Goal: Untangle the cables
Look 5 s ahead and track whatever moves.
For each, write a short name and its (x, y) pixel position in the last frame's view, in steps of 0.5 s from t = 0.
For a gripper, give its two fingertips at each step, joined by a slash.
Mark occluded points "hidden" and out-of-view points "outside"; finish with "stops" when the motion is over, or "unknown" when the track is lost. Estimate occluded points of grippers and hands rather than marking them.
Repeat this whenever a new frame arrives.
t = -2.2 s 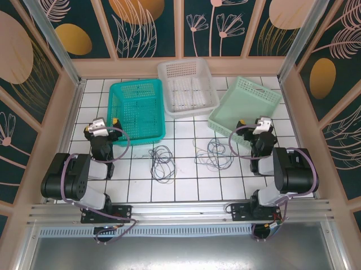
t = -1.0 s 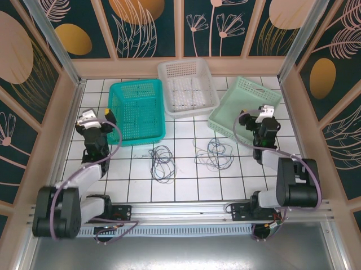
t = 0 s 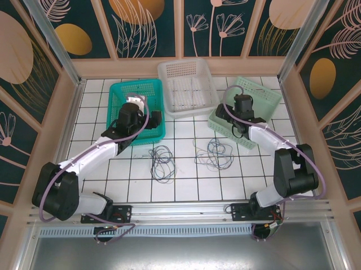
teal plastic basket: (136, 112) (135, 111) (132, 110) (126, 105) (121, 102) (119, 102) stops
white plastic basket: (188, 88) (188, 88) (188, 88) (185, 88) (182, 89) (178, 92) (175, 94) stops
light green plastic basket: (245, 113) (245, 113) (245, 113) (245, 113) (245, 113) (246, 113) (246, 113) (246, 113) (246, 113) (244, 109) (241, 103)
robot's left gripper: (141, 111)/(158, 112) (155, 123)/(168, 125) (160, 122)/(166, 123) (149, 118)/(154, 119) (141, 117)/(146, 117) (140, 115)/(145, 115) (137, 111)/(145, 111) (144, 101)/(163, 104) (148, 104)/(167, 109) stops
robot's right gripper: (220, 109)/(234, 115) (216, 95)/(229, 100) (212, 92)/(224, 95) (207, 95)/(215, 96) (201, 98)/(205, 98) (199, 104)/(202, 105) (198, 103)/(211, 106) (217, 100)/(230, 105) (212, 105)/(223, 110) (216, 109)/(219, 110) (216, 111)/(217, 111)

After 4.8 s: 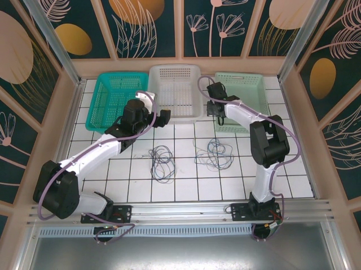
thin blue cable: (216, 154) (216, 154) (216, 154) (216, 154) (216, 154) (215, 153) (213, 149) (212, 144) (213, 141) (216, 136) (221, 124)
thin black cable: (218, 155) (218, 155) (218, 155) (218, 155) (218, 155) (218, 154) (218, 154) (217, 153) (218, 152) (217, 150) (215, 148)
thin white cable: (209, 156) (209, 156) (209, 156) (209, 156) (209, 156) (210, 157) (209, 156) (209, 155) (210, 154) (211, 151) (212, 148)
robot's left gripper: (148, 105)/(167, 110) (148, 105)/(167, 110) (170, 119)/(182, 129) (191, 148)/(197, 159) (198, 153)/(200, 156) (199, 147)/(199, 147) (198, 127)/(198, 127) (199, 116)/(199, 116) (206, 111)/(206, 111) (199, 106)/(208, 113) (189, 113)/(201, 124)
robot's right gripper: (216, 110)/(217, 110) (212, 112)/(221, 113) (220, 103)/(234, 105) (229, 104)/(242, 109) (233, 107)/(246, 113) (228, 109)/(241, 114) (215, 124)/(229, 124) (200, 138)/(213, 134) (197, 134)/(207, 131) (205, 121)/(205, 121) (213, 106)/(214, 106)

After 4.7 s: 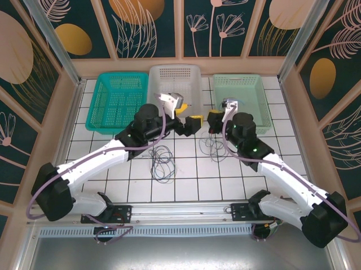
thin blue cable: (217, 134) (224, 118) (230, 102) (243, 85) (253, 81) (258, 79) (261, 80) (246, 90) (232, 100) (224, 105) (224, 102)
thin white cable: (211, 149) (213, 147) (215, 146) (217, 144) (220, 147) (222, 151) (223, 152) (220, 150) (216, 148) stops
robot's left gripper: (187, 106)/(202, 117) (195, 123)/(205, 132) (200, 123)/(209, 132) (201, 124)/(210, 133) (206, 123)/(214, 132) (223, 129)/(226, 140) (232, 132)/(232, 132) (232, 120)/(232, 120) (232, 107)/(232, 107) (232, 98)/(232, 98) (233, 96)/(233, 96)
robot's right gripper: (209, 112)/(210, 112) (214, 104)/(214, 104) (224, 83)/(224, 83) (241, 60)/(241, 60) (263, 51)/(263, 51) (259, 51)/(259, 51) (261, 51)/(261, 51) (248, 68)/(267, 72) (257, 83)/(276, 91) (247, 109)/(262, 113) (214, 129)/(227, 126)

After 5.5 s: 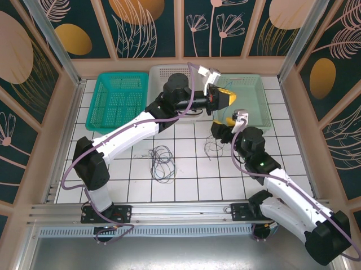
thin blue cable: (225, 100) (229, 95) (234, 91) (239, 86) (232, 111) stops
thin black cable: (214, 145) (215, 148) (216, 151) (217, 155) stops
robot's left gripper: (234, 95)/(234, 95) (238, 82)/(238, 82) (243, 58)/(243, 58) (245, 67)/(245, 67) (238, 92)/(239, 92) (230, 99)/(239, 99) (217, 93)/(232, 94) (204, 98)/(220, 102) (202, 123)/(212, 134) (210, 141)/(216, 155) (213, 146)/(218, 155)
robot's right gripper: (214, 121)/(226, 119) (213, 131)/(219, 130) (221, 135)/(230, 136) (232, 137)/(242, 140) (238, 140)/(247, 145) (238, 140)/(247, 145) (236, 137)/(247, 143) (232, 140)/(242, 144) (229, 139)/(239, 145) (232, 137)/(242, 144) (236, 136)/(246, 143)

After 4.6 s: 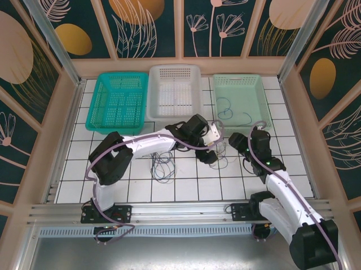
thin black cable: (217, 155) (217, 155) (217, 153) (217, 150) (216, 139) (211, 122) (205, 106) (189, 92) (173, 78) (177, 90) (172, 102)
thin white cable: (219, 153) (219, 153) (219, 153) (220, 153) (219, 155) (218, 157) (218, 160) (220, 161) stops
robot's left gripper: (210, 144)/(216, 157) (214, 147)/(217, 154) (215, 148)/(215, 148) (219, 136)/(219, 136) (221, 124)/(221, 124) (215, 107)/(215, 107) (201, 87)/(201, 87) (187, 64)/(187, 64) (170, 53)/(170, 53) (174, 68)/(174, 68) (168, 75)/(179, 76)
robot's right gripper: (233, 137)/(243, 144) (236, 136)/(246, 143) (236, 136)/(245, 143) (224, 142)/(234, 148) (219, 148)/(230, 155) (223, 146)/(233, 153) (227, 149)/(237, 158) stops

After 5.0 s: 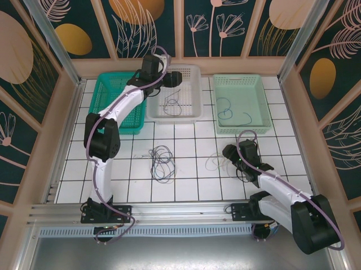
thin white cable: (222, 163) (223, 164) (224, 165) (225, 165) (226, 165) (226, 165) (225, 160) (223, 151) (226, 155) stops
robot's left gripper: (168, 75)/(179, 76) (165, 84)/(181, 87) (193, 114)/(202, 126) (214, 140)/(218, 153) (221, 144)/(225, 155) (221, 151)/(223, 156) (220, 152)/(220, 152) (223, 137)/(224, 138) (218, 144)/(218, 146) (217, 145)/(221, 153) (219, 151)/(221, 156)
robot's right gripper: (227, 150)/(238, 158) (228, 146)/(238, 154) (230, 142)/(240, 151) (237, 142)/(247, 152) (244, 142)/(253, 152) (244, 144)/(253, 154) (242, 144)/(250, 153) (241, 142)/(249, 151) (242, 141)/(250, 150) (243, 143)/(251, 152) (244, 144)/(252, 153)

